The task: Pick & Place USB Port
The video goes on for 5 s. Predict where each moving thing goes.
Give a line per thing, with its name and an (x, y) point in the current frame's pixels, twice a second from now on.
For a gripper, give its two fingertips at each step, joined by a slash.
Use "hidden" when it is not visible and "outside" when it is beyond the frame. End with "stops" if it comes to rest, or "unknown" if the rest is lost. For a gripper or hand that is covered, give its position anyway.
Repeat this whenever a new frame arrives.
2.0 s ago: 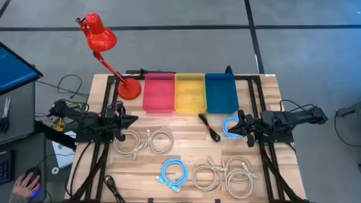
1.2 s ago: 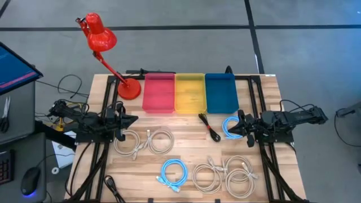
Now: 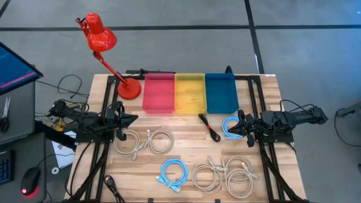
black cable with red tie: (209, 127) (209, 127) (209, 127) (209, 127) (209, 127) (209, 127) (209, 127) (209, 127) (210, 127) (207, 128) (210, 108)
robot's left gripper: (138, 116)/(138, 117) (137, 115)/(137, 115) (136, 112)/(136, 112) (142, 107)/(142, 107) (147, 105)/(147, 105) (148, 110)/(148, 110) (149, 113)/(149, 114) stops
robot's right gripper: (228, 131)/(228, 131) (227, 128)/(227, 128) (227, 120)/(227, 120) (229, 114)/(229, 114) (219, 118)/(219, 118) (214, 119)/(214, 119) (211, 129)/(211, 129) (209, 129)/(213, 125) (209, 136)/(214, 131) (209, 133)/(209, 132) (208, 116)/(209, 116)

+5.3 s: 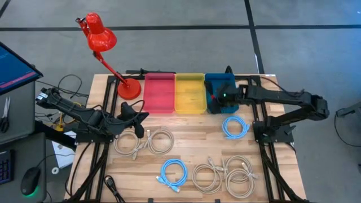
robot's left gripper: (149, 113)/(149, 114) (149, 113)/(149, 114) (149, 113)/(149, 114) (149, 113)/(149, 114) (149, 113)/(149, 114) (149, 113)/(149, 114) (149, 113)/(149, 114) (149, 113)/(149, 114) (149, 113)/(149, 113) (152, 116)/(152, 116) (154, 129)/(154, 129)
robot's right gripper: (214, 101)/(214, 100) (220, 95)/(220, 95) (218, 99)/(219, 98) (217, 99)/(219, 98) (216, 100)/(220, 97) (210, 94)/(212, 93) (208, 100)/(209, 98) (205, 111)/(206, 109) (203, 113)/(203, 111) (195, 110)/(196, 108) (193, 115)/(194, 113)

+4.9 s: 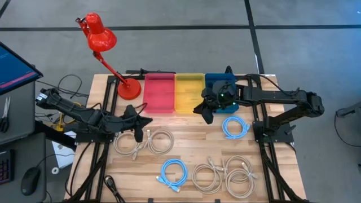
coiled beige cable: (160, 141) (160, 141) (160, 141) (160, 141) (160, 141) (160, 141) (160, 140) (159, 124) (158, 107) (157, 92) (161, 90)
robot's left gripper: (153, 121)/(153, 121) (154, 118)/(154, 118) (156, 124)/(156, 124) (156, 129)/(156, 129) (155, 133)/(156, 136) (153, 131)/(156, 136) (154, 132)/(156, 135) (159, 132)/(160, 132) (156, 105)/(156, 106) (149, 84)/(149, 84) (153, 86)/(153, 86)
robot's right gripper: (193, 112)/(194, 110) (197, 124)/(197, 122) (206, 123)/(206, 121) (206, 119)/(207, 117) stops

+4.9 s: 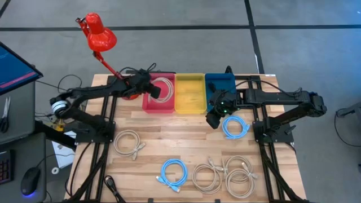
robot's left gripper: (152, 85)/(153, 85) (154, 88)/(154, 88) (152, 85)/(155, 87) (159, 85)/(160, 86) (162, 92)/(162, 93) (163, 107)/(164, 107) stops
robot's right gripper: (206, 117)/(207, 115) (206, 117)/(207, 115) (206, 117)/(207, 115) (206, 117)/(207, 115) (206, 117)/(207, 115) (210, 121)/(211, 119) (229, 125)/(231, 124) (229, 124)/(232, 122) (228, 127)/(233, 124) (225, 133)/(230, 131) (224, 135)/(228, 133)

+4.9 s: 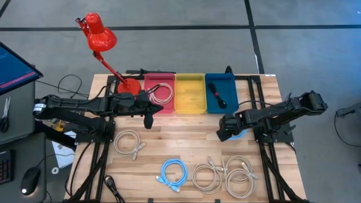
coiled blue cable: (235, 127) (234, 129) (229, 130) (220, 118) (210, 100) (196, 91) (189, 90) (189, 91) (189, 94) stops
robot's right gripper: (225, 135)/(229, 133) (225, 134)/(227, 134) (222, 136)/(222, 136) (213, 126)/(213, 126) (205, 103)/(205, 103) (188, 97)/(188, 97) (185, 97)/(185, 97) (184, 97)/(184, 97) (183, 98)/(184, 97) (189, 100)/(190, 98) (215, 117)/(215, 115)

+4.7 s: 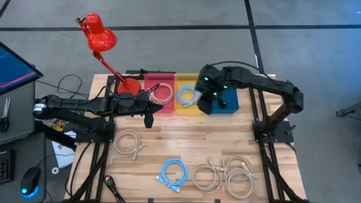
coiled beige cable: (240, 183) (240, 183) (240, 183) (240, 183) (240, 183) (240, 183) (239, 183) (234, 178) (223, 154) (207, 130) (191, 118)
robot's right gripper: (198, 105)/(198, 103) (224, 123)/(225, 121) (235, 134)/(236, 132) (241, 151)/(241, 151) (244, 170)/(245, 166) (240, 175)/(242, 170) (238, 175)/(240, 171) (238, 172)/(238, 171) (227, 147)/(227, 146) (213, 121)/(213, 120) (197, 111)/(197, 110)

